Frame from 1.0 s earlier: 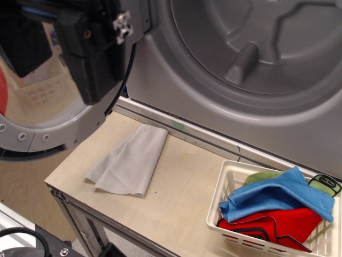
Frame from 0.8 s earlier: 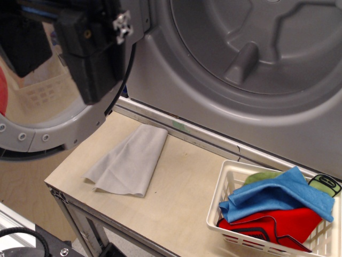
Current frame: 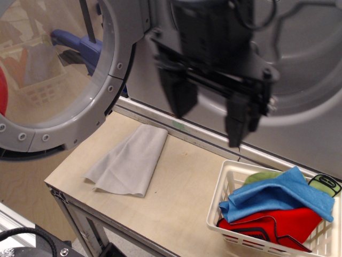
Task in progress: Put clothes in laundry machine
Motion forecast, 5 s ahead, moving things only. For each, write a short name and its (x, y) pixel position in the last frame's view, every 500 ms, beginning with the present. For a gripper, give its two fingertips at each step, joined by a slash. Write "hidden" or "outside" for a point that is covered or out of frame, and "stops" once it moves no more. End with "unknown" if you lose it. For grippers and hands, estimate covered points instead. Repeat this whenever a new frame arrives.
light blue cloth: (277, 196) (277, 196) (276, 199) (274, 201) (268, 196) (259, 125) (276, 50) (267, 21) (251, 12) (247, 19) (245, 29)
red garment with black trim: (271, 227) (271, 227) (271, 227) (265, 226) (255, 224) (253, 175) (261, 97) (255, 64) (245, 55) (239, 57) (237, 69)
green sock: (270, 185) (270, 185) (270, 187) (267, 193) (259, 193) (267, 161) (254, 94) (256, 61) (254, 59) (249, 66) (247, 69)
green sock with black markings: (315, 195) (315, 195) (315, 196) (312, 198) (304, 202) (306, 216) (311, 222) stops
dark blue garment: hidden hidden hidden hidden (283, 220) (279, 215) (278, 211) stops
white plastic laundry basket: (277, 213) (277, 213) (277, 213) (276, 213) (270, 214) stops
black robot gripper: (181, 116)/(235, 146) (236, 151)/(283, 181) (263, 190)/(304, 219) (253, 197)/(285, 221) (247, 197)/(261, 207) (238, 129)/(250, 136) (251, 56)/(263, 60) (249, 24)/(261, 28) (239, 16)/(250, 20) (235, 25)/(248, 31) (206, 22)/(248, 42)

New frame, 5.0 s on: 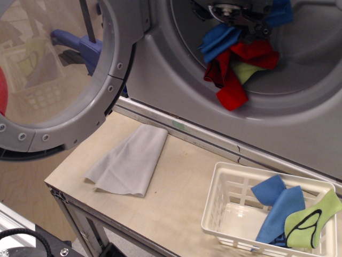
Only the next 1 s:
light blue cloth: (245, 29) (234, 117) (227, 169)
red garment with black trim: (237, 69) (241, 86) (244, 96)
green sock: (247, 69) (255, 67) (259, 65)
black robot gripper: (206, 22)/(248, 42) (206, 63)/(247, 83) (207, 88)/(249, 111)

